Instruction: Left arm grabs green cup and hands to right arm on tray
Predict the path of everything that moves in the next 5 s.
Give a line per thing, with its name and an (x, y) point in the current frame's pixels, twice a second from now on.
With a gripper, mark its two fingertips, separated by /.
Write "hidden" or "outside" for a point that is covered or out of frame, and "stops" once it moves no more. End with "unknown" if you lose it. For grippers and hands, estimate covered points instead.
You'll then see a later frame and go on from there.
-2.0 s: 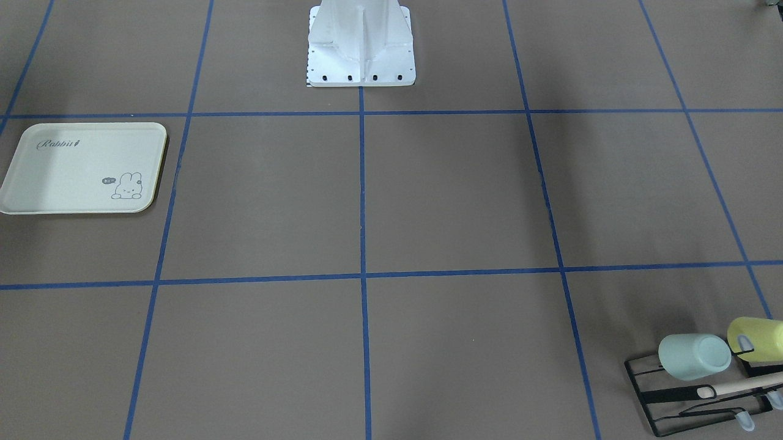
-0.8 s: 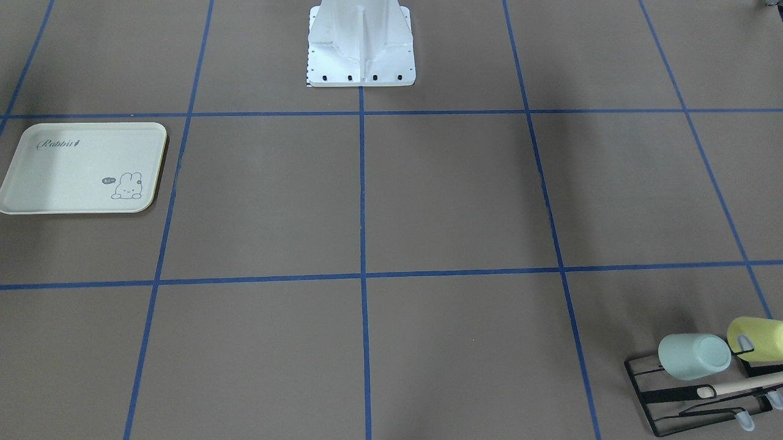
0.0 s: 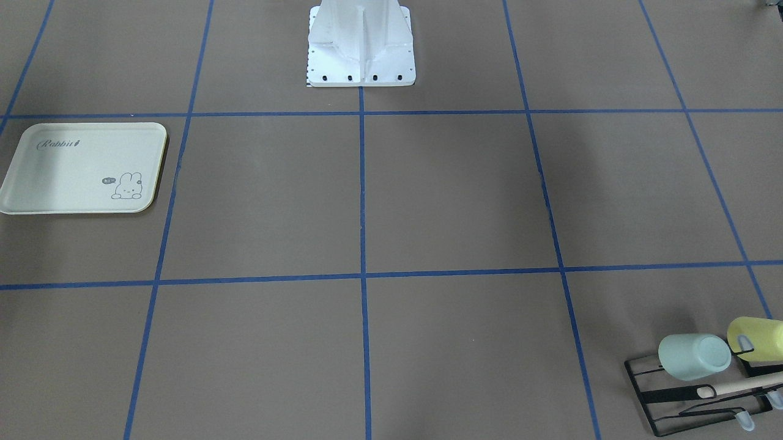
pale green cup: (695, 356) (695, 356) (695, 356) (695, 356) (695, 356) (695, 356) (695, 356) (695, 356) (697, 356) (705, 357) (713, 359)
robot's left gripper: outside outside/(754, 230) (779, 294)/(725, 290) (765, 334)/(709, 334) (742, 348)/(687, 348) (724, 347)/(670, 347) (727, 348)/(673, 348) (725, 349)/(673, 349) (722, 350)/(674, 350) (720, 352)/(678, 352) (727, 355)/(689, 355)
robot's right gripper: outside outside (39, 252)/outside (67, 257)/(7, 279) (73, 256)/(13, 278) stops

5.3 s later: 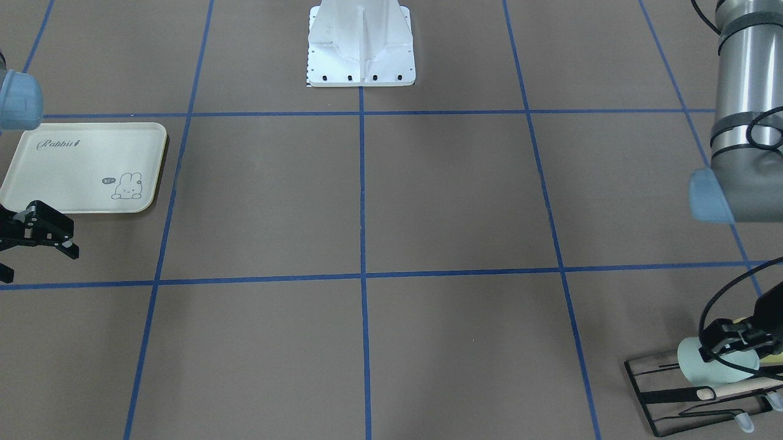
pale green cup: (718, 359) (744, 338) (742, 317) (682, 297) (621, 277) (560, 236) (497, 177) (435, 119) (414, 97) (392, 74) (378, 57)
robot's left gripper: (743, 356)/(704, 356) outside/(747, 337) outside/(769, 309) (746, 306)/(722, 307) (655, 280)/(639, 284) (569, 229)/(557, 230) (510, 176)/(499, 172) (450, 113)/(439, 104) (413, 76)/(403, 68) (402, 68)/(392, 61) (396, 60)/(385, 53)
robot's right gripper: (75, 254)/(15, 277) (75, 254)/(16, 276) (85, 253)/(27, 273) (126, 248)/(73, 265) (164, 233)/(121, 249) (185, 203)/(153, 225) (216, 148)/(196, 182) (256, 83)/(253, 129) (302, 32)/(311, 79) (327, 12)/(339, 55) (334, 7)/(347, 51)

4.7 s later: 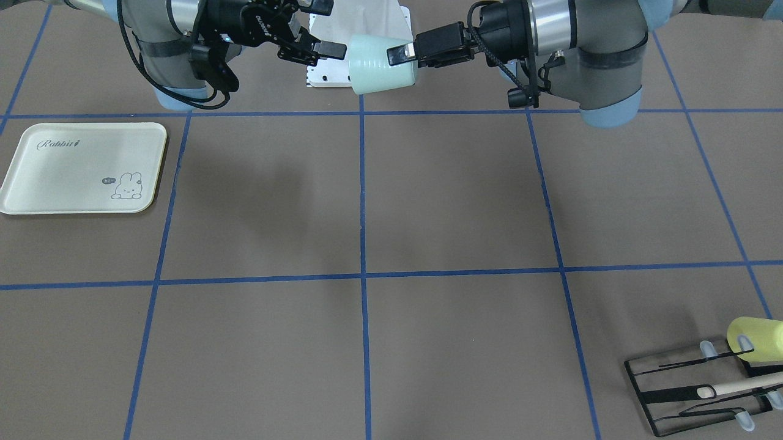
pale green cup: (382, 64) (374, 51) (366, 38) (364, 36) (362, 37) (361, 38) (350, 46) (334, 57) (319, 68) (276, 108) (218, 165)
robot's left gripper: (399, 63)/(389, 57) (391, 55)/(380, 48) (383, 38)/(372, 30) (383, 38)/(371, 30) (383, 38)/(371, 31) (382, 38)/(370, 29) (382, 33)/(367, 11) (384, 36)/(371, 13) (391, 45)/(378, 24) (416, 65)/(405, 43) (477, 124)/(461, 98)
robot's right gripper: (332, 8)/(345, 51) (334, 8)/(348, 51) (335, 11)/(348, 53) (342, 12)/(352, 49) (353, 26)/(356, 38) (354, 28)/(356, 37) (351, 34)/(353, 39) (344, 29)/(345, 33) (315, 37)/(316, 39) (284, 113)/(285, 114) (255, 188)/(254, 189)

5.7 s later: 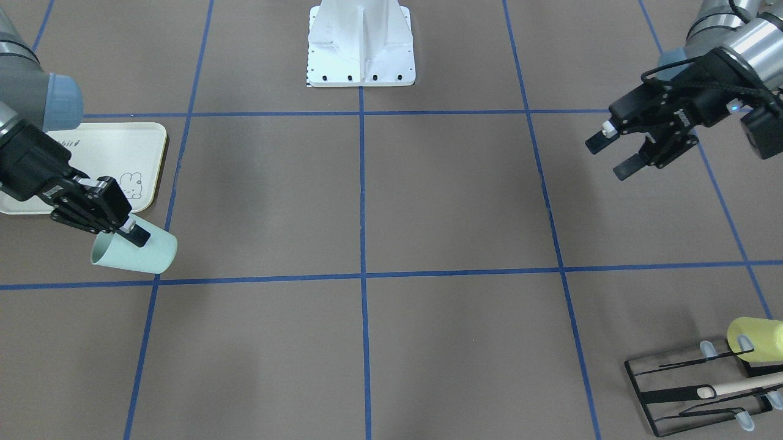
pale green cup: (135, 247) (52, 271) (37, 244) (31, 209) (32, 183) (44, 170) (63, 168) stops
robot's left gripper: (616, 176)/(591, 151) (742, 205)/(700, 183) outside/(774, 191) outside outside outside outside outside outside outside outside
robot's right gripper: (147, 242)/(145, 242) (66, 266)/(64, 267) (29, 261)/(27, 261) (50, 205)/(47, 206) (48, 177)/(45, 177) (65, 167)/(63, 167) (86, 169)/(84, 169) (81, 168)/(79, 168) (95, 166)/(68, 169) (92, 163)/(41, 169) (31, 175)/outside

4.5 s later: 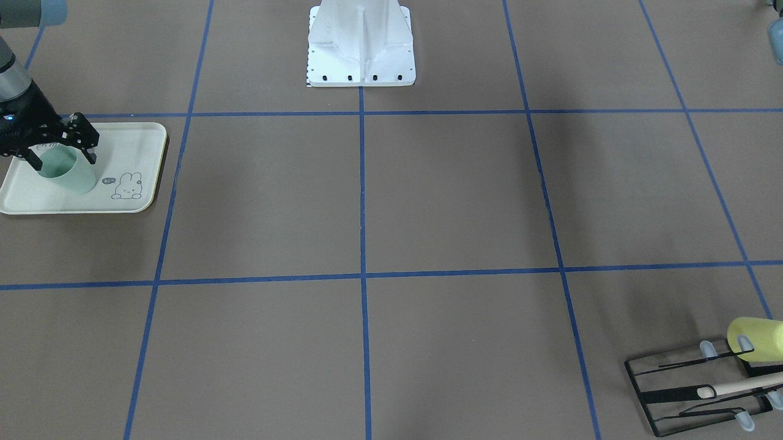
robot's right gripper: (94, 162)/(45, 168) (37, 174)/outside outside outside outside outside outside outside stops

